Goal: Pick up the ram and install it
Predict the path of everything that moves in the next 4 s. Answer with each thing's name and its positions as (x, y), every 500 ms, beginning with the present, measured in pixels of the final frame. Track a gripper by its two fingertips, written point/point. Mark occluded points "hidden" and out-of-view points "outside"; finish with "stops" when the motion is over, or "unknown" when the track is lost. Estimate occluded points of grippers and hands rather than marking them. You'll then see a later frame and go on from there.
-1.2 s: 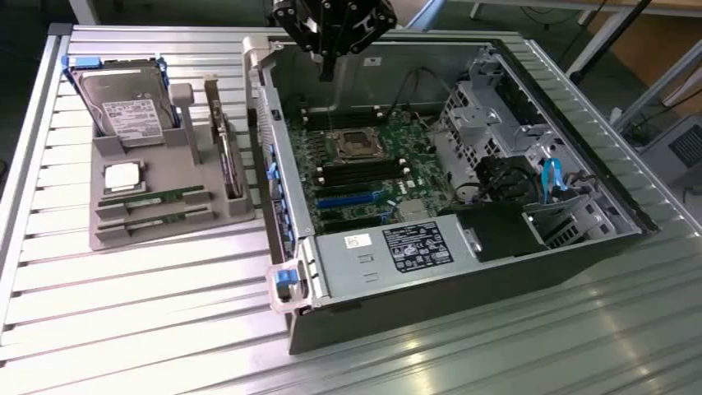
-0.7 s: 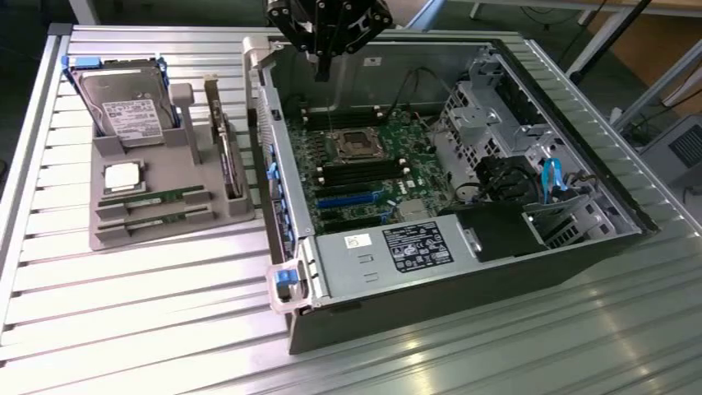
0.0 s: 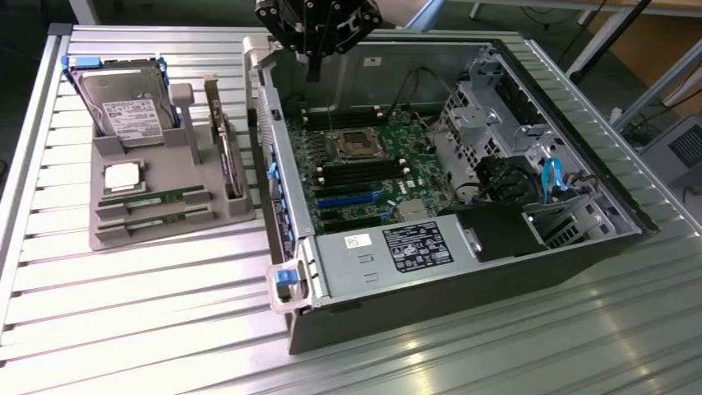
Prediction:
black robot gripper: (309, 80)/(316, 80) (297, 80)/(304, 80) (280, 81)/(288, 81) (256, 82)/(263, 82) (235, 83)/(242, 83) (218, 83)/(226, 83) (199, 84)/(207, 84) (180, 85)/(189, 85) (161, 86)/(170, 86)

